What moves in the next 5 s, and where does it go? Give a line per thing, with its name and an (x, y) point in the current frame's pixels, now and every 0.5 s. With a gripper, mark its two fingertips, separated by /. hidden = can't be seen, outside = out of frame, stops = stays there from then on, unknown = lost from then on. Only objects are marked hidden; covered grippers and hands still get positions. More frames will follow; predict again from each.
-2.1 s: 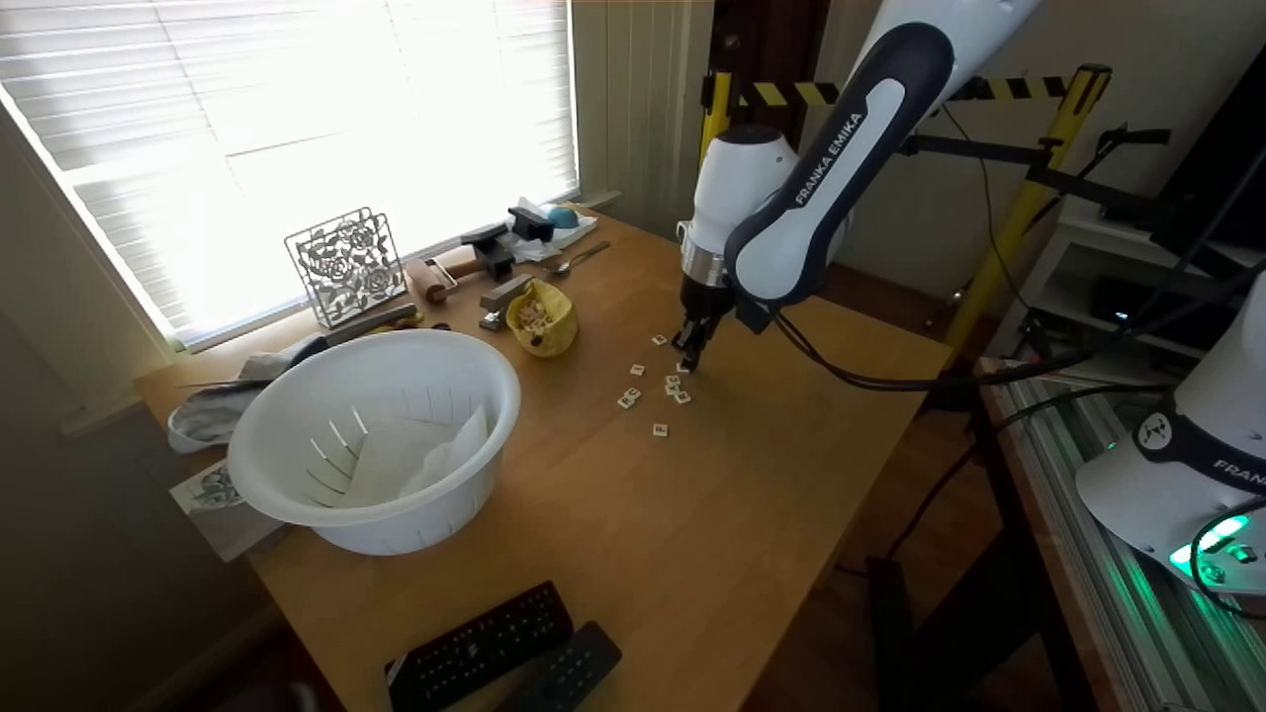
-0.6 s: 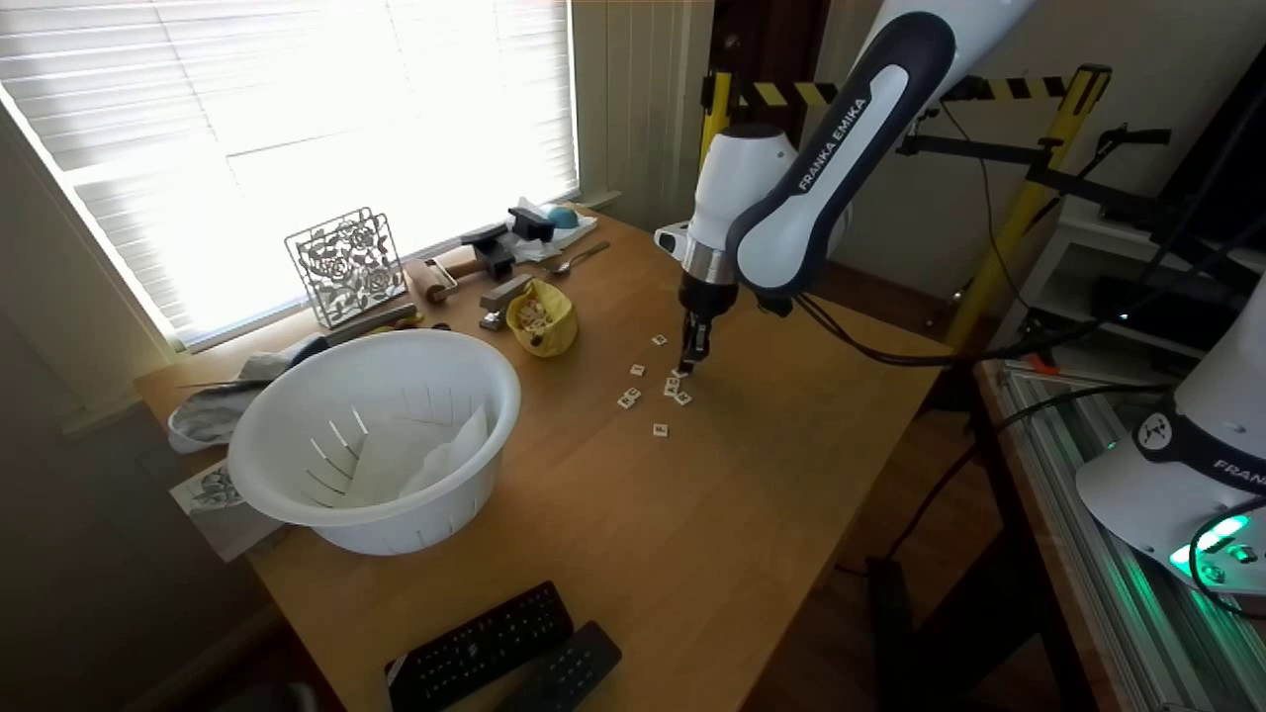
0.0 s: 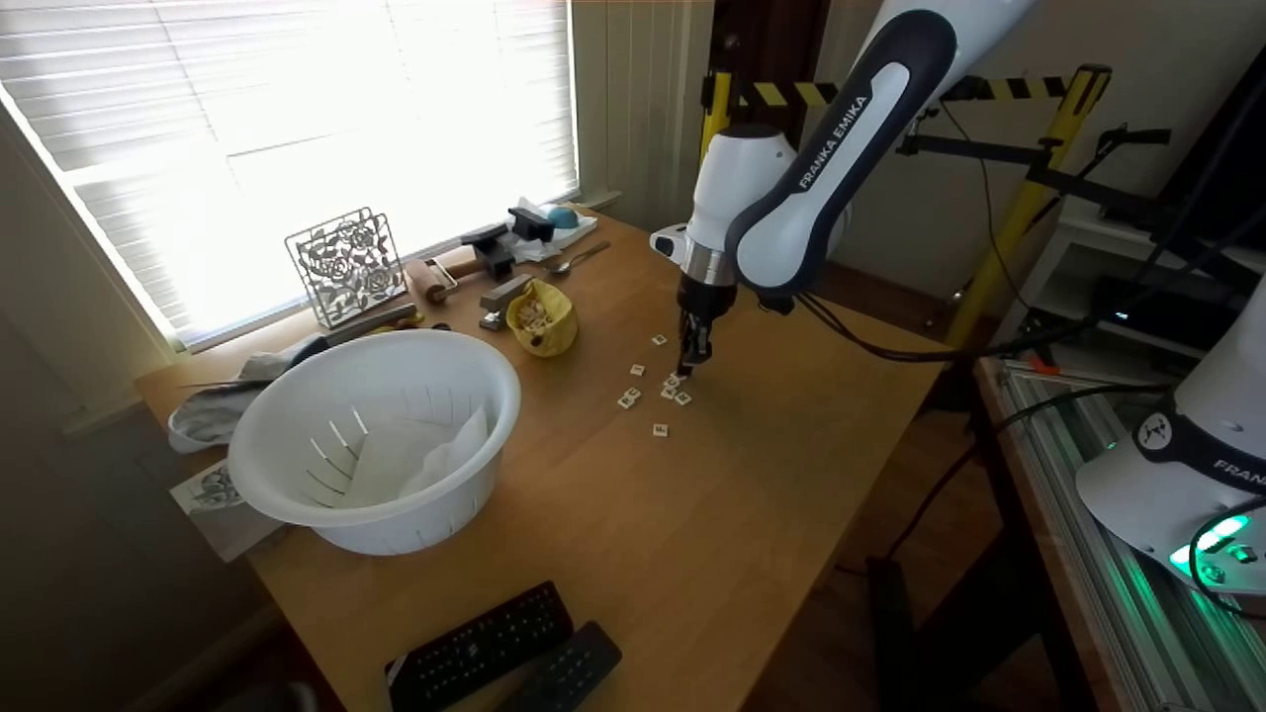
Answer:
gripper: (684, 373)/(684, 374) (683, 374)/(683, 374) (672, 361)/(672, 361) (683, 370)/(684, 371) (695, 384)/(696, 385) (696, 384)/(697, 384) (692, 388)/(692, 389) (692, 394)/(693, 394) stops

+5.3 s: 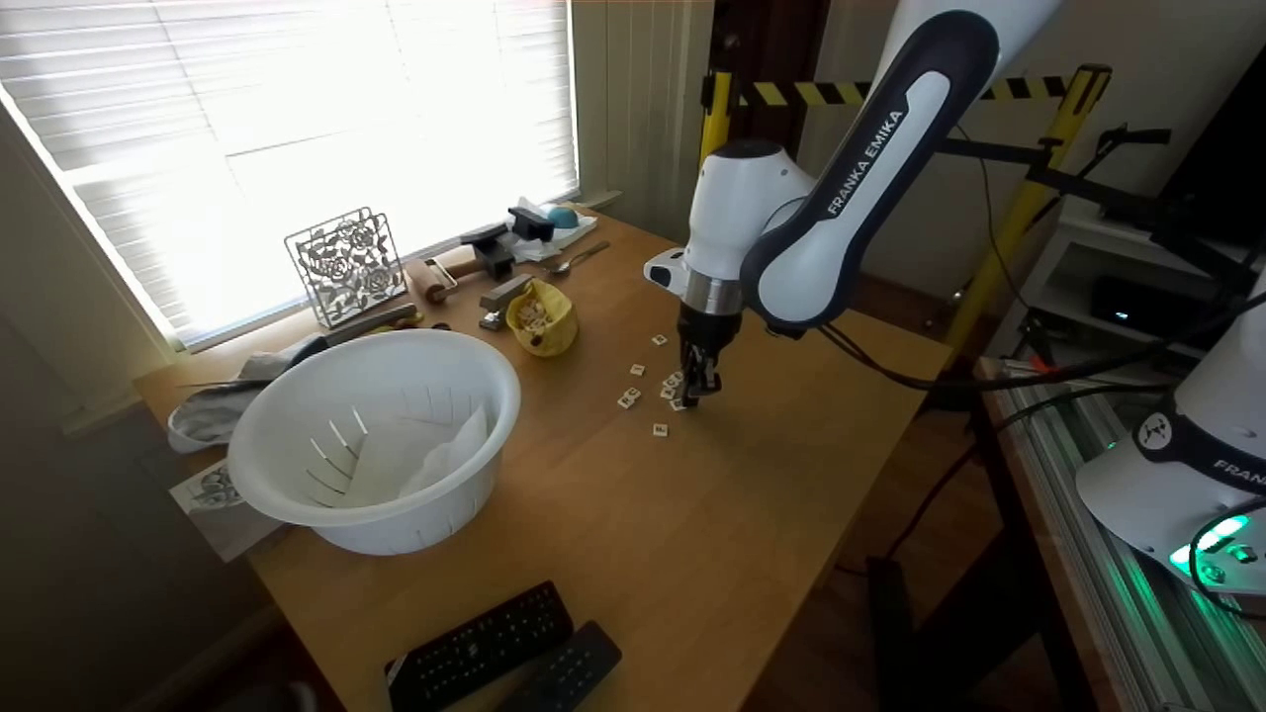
gripper: (689, 404)/(689, 404) (687, 406)/(687, 407) (686, 406)/(686, 407) (683, 406)/(683, 406) (676, 405)/(676, 406) (675, 405)/(675, 405) (675, 404)/(675, 405) (675, 404)/(675, 404) (674, 402)/(674, 402) (668, 386)/(668, 386) (669, 370)/(669, 370)

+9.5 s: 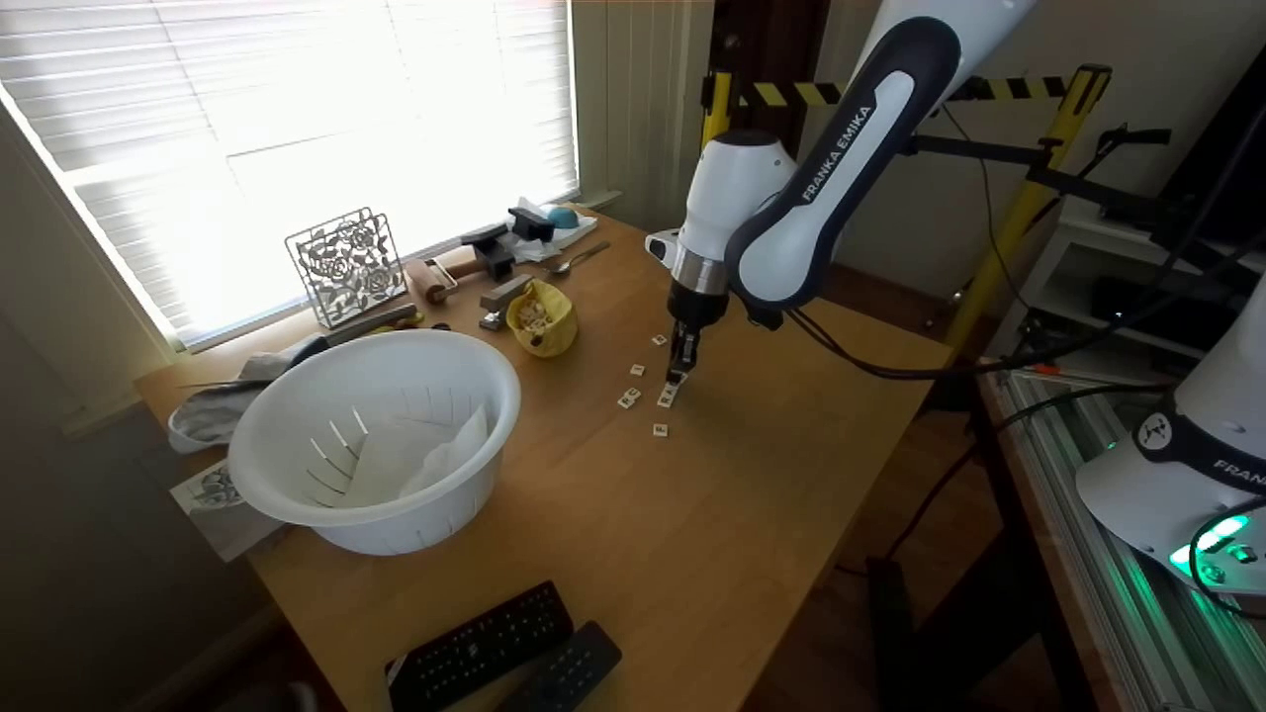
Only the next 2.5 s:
gripper: (673, 380)/(673, 381) (668, 349)/(668, 350) (668, 302)/(668, 303) (690, 294)/(685, 312) (706, 287)/(695, 320) (708, 289)/(697, 321)

